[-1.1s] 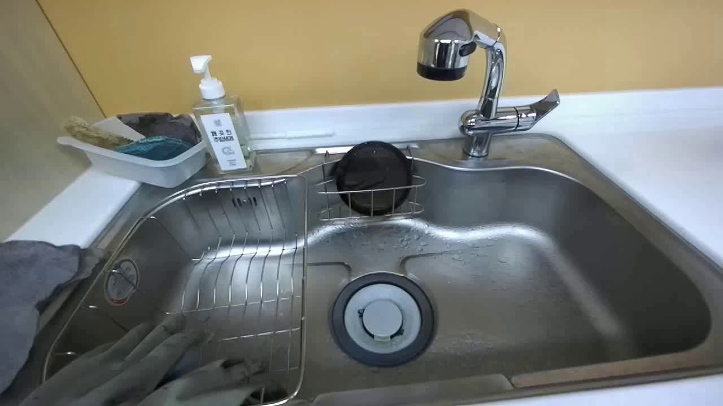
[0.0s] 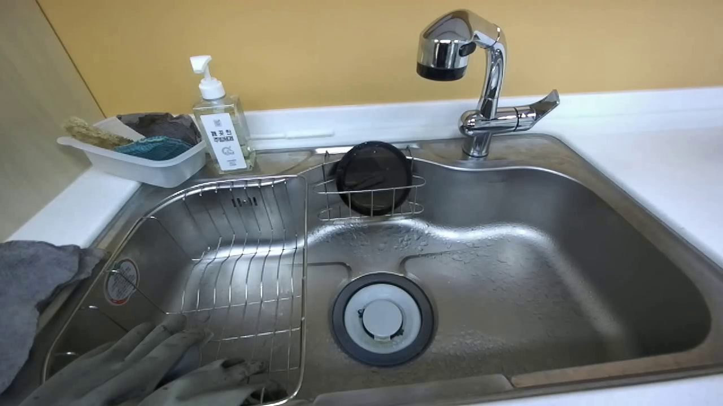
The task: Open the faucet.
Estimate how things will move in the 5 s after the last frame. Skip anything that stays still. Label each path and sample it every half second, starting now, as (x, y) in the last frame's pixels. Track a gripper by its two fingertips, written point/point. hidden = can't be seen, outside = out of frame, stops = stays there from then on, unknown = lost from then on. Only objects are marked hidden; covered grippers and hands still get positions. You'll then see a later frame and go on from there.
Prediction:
black robot gripper: outside outside (669, 64)/(722, 71) (634, 74)/(705, 77) (582, 91)/(644, 92) (552, 98)/(608, 99) (537, 100)/(589, 101) (553, 95)/(606, 96) (556, 98)/(609, 99) (571, 96)/(624, 96) (580, 95)/(634, 94)

